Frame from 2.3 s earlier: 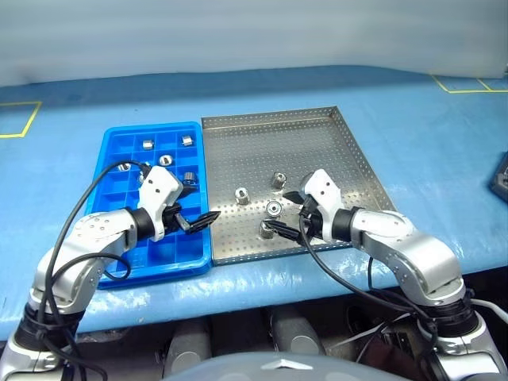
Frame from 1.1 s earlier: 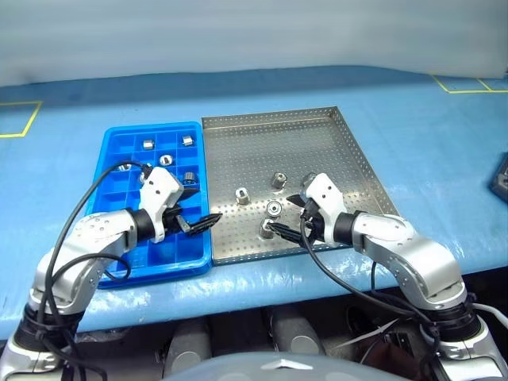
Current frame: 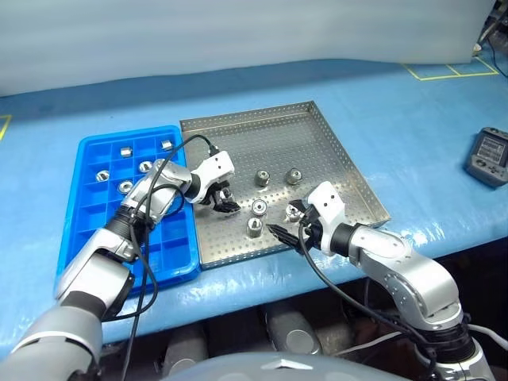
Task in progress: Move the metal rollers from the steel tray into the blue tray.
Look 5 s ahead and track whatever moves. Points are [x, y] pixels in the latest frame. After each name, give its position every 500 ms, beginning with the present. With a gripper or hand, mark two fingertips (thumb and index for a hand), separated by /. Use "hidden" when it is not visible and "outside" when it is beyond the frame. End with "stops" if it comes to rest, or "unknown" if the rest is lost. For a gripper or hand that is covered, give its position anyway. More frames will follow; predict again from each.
metal roller: [225, 194] [187, 184] [142, 173] [122, 185] [120, 202] hidden [97, 218] [88, 224] [85, 225] stops
metal roller: [262, 178] [268, 179] [277, 180] [281, 180] [282, 180] [276, 179] [265, 178] [258, 176] [289, 187] [298, 191] [296, 191]
metal roller: [294, 176] [299, 178] [309, 180] [314, 181] [314, 181] [308, 180] [297, 177] hidden [285, 175] [283, 172] [278, 167]
metal roller: [259, 208] [264, 208] [272, 209] hidden hidden hidden [262, 208] [255, 207] stops
metal roller: [254, 227] [259, 227] [267, 227] hidden hidden [266, 227] [257, 227] [251, 226] stops
metal roller: [293, 213] hidden hidden hidden [310, 216] [305, 215] [296, 213] [289, 211] stops
left gripper: [223, 191]/[240, 208] [185, 181]/[200, 188] [137, 169]/[154, 168] [115, 181]/[133, 177] [113, 185]/[139, 181] [167, 161]/[198, 167] [231, 159]/[255, 174] [237, 169]/[259, 185] [237, 173]/[258, 189] [236, 173]/[257, 189] [251, 164]/[270, 186]
right gripper: [266, 225]/[289, 202] [257, 225]/[279, 200] [245, 225]/[266, 198] [229, 229]/[248, 198] [221, 231]/[239, 200] [245, 225]/[266, 198] [267, 220]/[291, 197] [267, 220]/[293, 198] [266, 220]/[292, 197] [265, 219]/[291, 197] [270, 220]/[295, 198]
hand in white glove on the right: outside outside outside outside outside outside [321, 175]/[312, 161] [266, 178]/[254, 165] [294, 193]/[277, 183] [300, 181]/[279, 172] [289, 172]/[272, 161]

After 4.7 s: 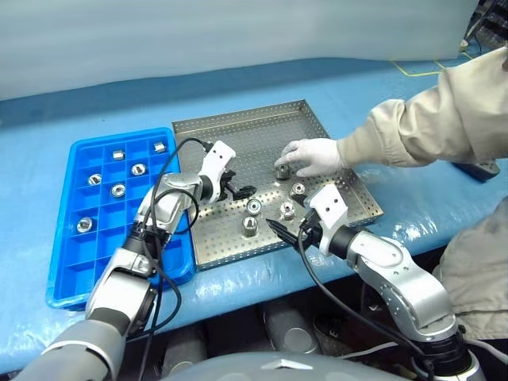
metal roller: [85, 225] [83, 227] [70, 237] [55, 250] [52, 253] [52, 253] hidden hidden [119, 204] hidden hidden
metal roller: [298, 191] [295, 190] [285, 188] [273, 186] [270, 179] [250, 146] [161, 136] [123, 198] [134, 221] [138, 226] hidden
metal roller: [283, 171] [275, 165] hidden hidden hidden hidden [277, 166] [302, 170] [306, 171] [305, 171] [294, 168]
metal roller: [253, 207] [252, 208] [242, 209] [233, 210] [229, 210] [233, 210] [254, 209] [272, 210] hidden [276, 210] [269, 210]
metal roller: [249, 226] [249, 224] [240, 224] [230, 225] [228, 225] [231, 225] [251, 224] [268, 225] hidden [271, 226] [265, 225]
metal roller: [287, 210] [286, 210] [276, 209] [266, 207] [263, 207] [267, 208] [288, 211] [308, 216] [312, 217] [311, 217] [302, 214]
left gripper: [236, 173]/[256, 189] [262, 158]/[279, 184] [279, 165]/[292, 190] [274, 171]/[287, 193] [270, 170]/[280, 184] [249, 138]/[263, 150] [155, 129]/[178, 133] [117, 193]/[136, 194] [128, 216]/[148, 217] [133, 168]/[173, 178] [215, 138]/[242, 156]
right gripper: [265, 219]/[291, 197] [273, 221]/[298, 199] [279, 224]/[306, 204] [281, 225]/[310, 206] [281, 224]/[310, 205] [275, 220]/[303, 200] [252, 222]/[276, 197] [228, 230]/[247, 200] [220, 240]/[237, 206] [237, 230]/[256, 200] [261, 223]/[284, 199]
hand in white glove on the right: [297, 173]/[275, 164] [284, 171]/[270, 158] [398, 220]/[397, 210] [449, 282]/[446, 277] [478, 320]/[475, 311] [478, 343]/[472, 329] [484, 371]/[477, 357] outside outside outside outside

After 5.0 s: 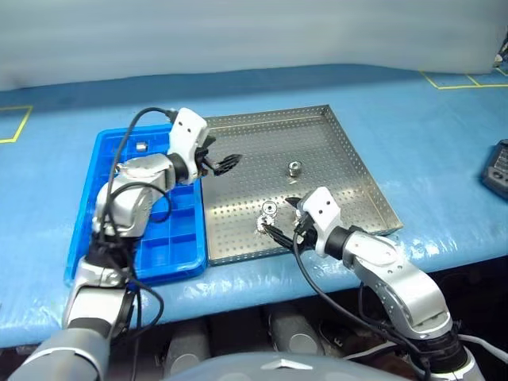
metal roller: hidden [82, 228] [61, 245] [57, 248] [56, 249] hidden [127, 200] [137, 193] [134, 194] hidden [114, 206]
metal roller: hidden [108, 248] [90, 264] [87, 268] [87, 268] hidden [146, 223] [154, 218] [152, 219] hidden [134, 230]
metal roller: [294, 168] [274, 165] [254, 165] [249, 164] [245, 154] [177, 130] [107, 210] [112, 241] [119, 245] [110, 251] [104, 256]
metal roller: [269, 210] [252, 209] [237, 210] [234, 210] [233, 210] [252, 209] [285, 211] [293, 213] [289, 212] [281, 211] [312, 184]
metal roller: [265, 225] [249, 224] [234, 225] [232, 225] [231, 225] [250, 224] hidden hidden hidden [276, 226] [316, 193]
metal roller: [302, 214] [286, 210] [270, 208] [267, 207] [266, 207] hidden [320, 221] [327, 225] [325, 224] hidden hidden
left gripper: [215, 138]/[242, 156] [248, 132]/[275, 142] [250, 151]/[274, 156] [245, 156]/[261, 159] [241, 146]/[263, 149] [176, 118]/[196, 123] [100, 200]/[126, 200] [97, 231]/[128, 227] [120, 206]/[162, 207] [171, 184]/[208, 197] [191, 193]/[227, 209]
right gripper: [261, 223]/[284, 199] [261, 222]/[287, 199] [263, 221]/[290, 199] [262, 221]/[289, 198] [257, 221]/[283, 198] [224, 225]/[245, 194] [190, 246]/[203, 206] [184, 256]/[195, 215] [215, 239]/[231, 205] [255, 222]/[277, 198] [269, 222]/[293, 202]
hand in white glove on the right: outside [484, 378]/[479, 369] [474, 363]/[466, 345] [470, 360]/[461, 343] [468, 357]/[460, 340] [460, 352]/[453, 337] [456, 356]/[451, 348] [445, 353]/[438, 342] [405, 273]/[396, 263] [324, 180]/[311, 178] [318, 193]/[299, 179]

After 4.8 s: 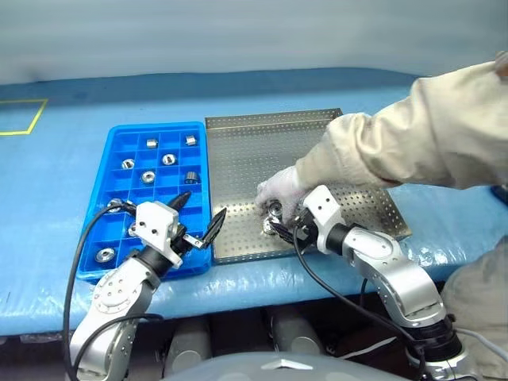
metal roller: [275, 210] [368, 144] [299, 168] [251, 184] [252, 185] [253, 184] [249, 186] [248, 187] [249, 186] [253, 185] [258, 185]
metal roller: [271, 225] [384, 145] hidden hidden [409, 189] [329, 186] [308, 184] [308, 183] [310, 182] [295, 167] [268, 144]
left gripper: [190, 191]/[226, 208] [191, 194]/[227, 211] [191, 197]/[226, 215] [190, 199]/[225, 217] [190, 199]/[225, 217] [190, 199]/[225, 217] [192, 199]/[227, 217] [193, 199]/[228, 217] [193, 201]/[227, 219] [183, 203]/[218, 218] [167, 204]/[203, 215]
right gripper: [269, 222]/[294, 202] [269, 222]/[293, 202] [269, 223]/[292, 202] [268, 223]/[292, 202] [266, 222]/[290, 200] [264, 222]/[287, 200] [277, 186]/[303, 176] [288, 173]/[314, 168] [297, 177]/[317, 173] [286, 166]/[302, 161] [260, 146]/[275, 138]
hand in white glove on the right: [285, 220]/[261, 206] [367, 152]/[355, 138] [296, 178]/[287, 160] [261, 177]/[252, 160] [388, 193]/[363, 178] [395, 224]/[385, 211] outside outside outside outside outside

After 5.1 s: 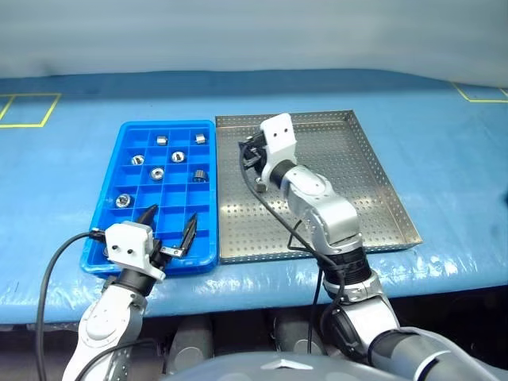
metal roller: [124, 201] [138, 194] [149, 188] [145, 189] [131, 195] [124, 199] [123, 199] [135, 194] [142, 190] [140, 192] [129, 198]
metal roller: hidden hidden [165, 213] [162, 214] hidden hidden [144, 222] [153, 218] [159, 215] [156, 216] [146, 222]
metal roller: [112, 250] [125, 241] [135, 233] hidden [118, 244] [113, 248] [113, 249] [122, 241] [128, 237] [126, 239] [117, 246]
metal roller: [260, 185] [271, 188] [280, 190] hidden [268, 186] [265, 187] [256, 171] [224, 165] [210, 191] [205, 207] [200, 212]
metal roller: [252, 145] [225, 169] [202, 189] [196, 191] [183, 194] [176, 196] [175, 196] [186, 193] [191, 191] [189, 192] [179, 196]
metal roller: hidden hidden [339, 231] hidden hidden hidden hidden hidden [335, 227] [331, 226] [322, 222]
left gripper: [157, 204]/[196, 213] [136, 217]/[180, 221] [120, 228]/[167, 228] [144, 214]/[187, 218] [165, 204]/[205, 214] [172, 203]/[210, 214] [166, 207]/[204, 217] [146, 223]/[188, 229] [144, 229]/[186, 234] [153, 227]/[193, 234] [171, 216]/[209, 228]
right gripper: [241, 145]/[259, 138] [215, 169]/[231, 161] [189, 187]/[210, 178] [212, 166]/[238, 154] [243, 164]/[271, 154] [253, 182]/[271, 175] [247, 172]/[264, 164] [215, 171]/[232, 159] [203, 199]/[218, 185] [215, 211]/[231, 196] [250, 202]/[271, 187]

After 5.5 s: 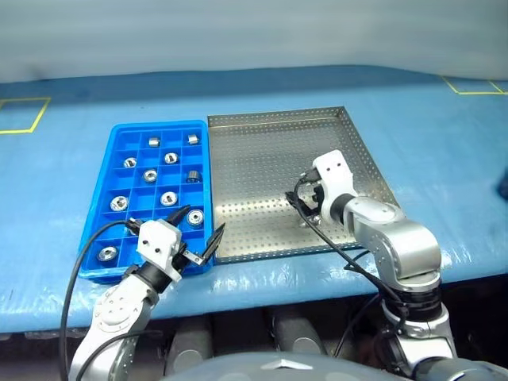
metal roller: [119, 204] [119, 203] [125, 200] [130, 198] [153, 187] [154, 186] [145, 190] [138, 194] stops
metal roller: [136, 227] [137, 228] [142, 225] [147, 222] [166, 212] [168, 212] [160, 216] [153, 218] stops
metal roller: [107, 254] [108, 253] [113, 250] [118, 246] [137, 233] hidden hidden hidden hidden hidden [123, 241]
metal roller: [195, 217] [195, 217] [200, 216] [204, 215] hidden hidden hidden [209, 214] stops
metal roller: [168, 199] [169, 199] [174, 197] [179, 195] hidden hidden hidden [191, 194] [224, 196] [257, 197] [276, 198]
metal roller: [313, 218] [299, 208] [284, 200] [269, 191] [208, 196] [187, 221] [184, 236] [181, 245] stops
left gripper: [190, 205]/[225, 223] [188, 211]/[222, 229] [178, 216]/[214, 232] [167, 221]/[206, 235] [129, 239]/[174, 242] [124, 238]/[171, 240] [137, 223]/[181, 231] [147, 214]/[189, 226] stops
right gripper: [286, 194]/[310, 179] [279, 201]/[304, 190] [269, 199]/[289, 187] [260, 196]/[275, 183] [194, 204]/[213, 189] [186, 226]/[204, 206] [198, 235]/[218, 208] [204, 238]/[226, 207] [202, 230]/[224, 199] [200, 221]/[222, 190] [198, 216]/[221, 185]

